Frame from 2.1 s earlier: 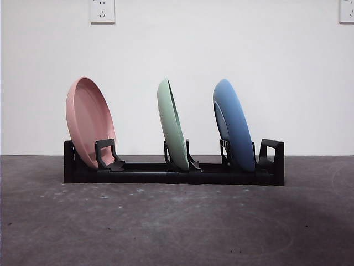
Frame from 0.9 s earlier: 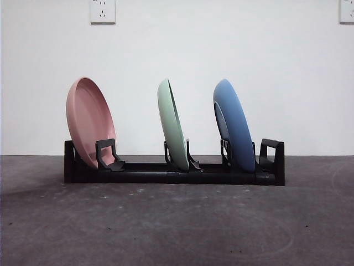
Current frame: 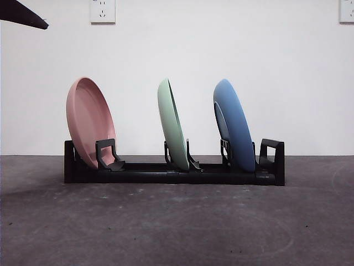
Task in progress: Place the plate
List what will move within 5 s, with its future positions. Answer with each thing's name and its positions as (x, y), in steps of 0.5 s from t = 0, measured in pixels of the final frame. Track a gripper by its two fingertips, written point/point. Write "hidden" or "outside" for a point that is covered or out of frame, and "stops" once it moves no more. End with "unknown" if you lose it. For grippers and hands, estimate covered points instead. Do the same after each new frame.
blue plate: (234, 125) (234, 125) (234, 125) (234, 125) (234, 125) (233, 125) (231, 112) (246, 65) (261, 27) (267, 16) (255, 40)
right gripper: outside (273, 0)/(305, 23) (227, 23)/(259, 61) (206, 67)/(229, 88) (211, 76)/(225, 85) (217, 83)/(222, 85) (217, 70)/(222, 71) (222, 33)/(226, 34) outside outside outside

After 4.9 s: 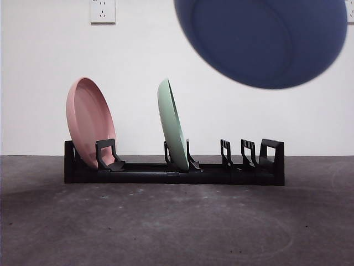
blue plate: (259, 14) (241, 139) (218, 202) (203, 220) (200, 224) stops
left gripper: outside outside outside outside outside outside (33, 69)/(80, 60) (53, 69)/(91, 84) (69, 73)/(94, 86) (78, 80)/(87, 86) (81, 79)/(84, 82)
right gripper: outside (185, 113)/(192, 108) (161, 200)/(168, 194) (115, 149)/(157, 158) (76, 51)/(161, 91) outside outside outside outside outside outside

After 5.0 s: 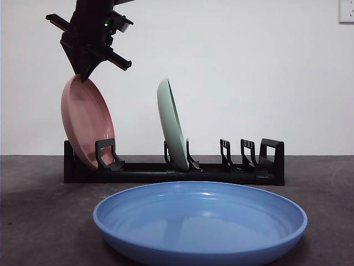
pink plate: (88, 122) (87, 112) (101, 81) (96, 59) (75, 23) hidden (83, 0) (119, 16) (178, 104) (207, 190) (199, 200)
left gripper: (81, 79)/(84, 82) (84, 68)/(86, 71) (89, 39)/(92, 43) (85, 26)/(88, 30) outside outside outside outside (106, 82)/(112, 79) (131, 150)/(137, 148) (127, 162)/(134, 159)

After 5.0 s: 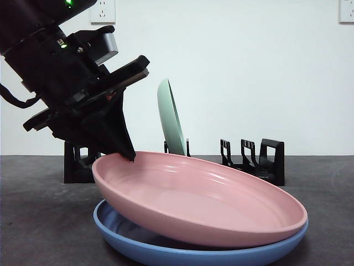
pink plate: (199, 199) (199, 213) stops
green plate: (173, 124) (173, 124) (173, 124) (173, 124) (173, 124) (173, 124) (173, 124) (172, 107) (180, 48) (226, 29) (257, 71)
left gripper: (128, 162)/(133, 160) (105, 153)/(160, 134) (70, 45)/(123, 5) outside outside outside outside outside outside outside outside
right gripper: outside outside outside outside (149, 0)/(178, 32) (152, 48)/(179, 77) (157, 81)/(167, 88) (160, 67)/(164, 67) (164, 0)/(168, 0) outside (217, 33)/(224, 30)

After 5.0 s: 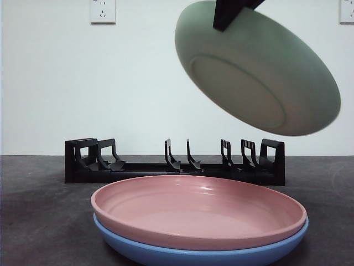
green plate: (258, 68) (235, 132) (213, 172) (201, 196) (200, 203) stops
right gripper: (218, 29)/(225, 26) (195, 122)/(201, 117) (173, 179)/(178, 174) (152, 205)/(179, 175) outside outside outside outside outside outside outside

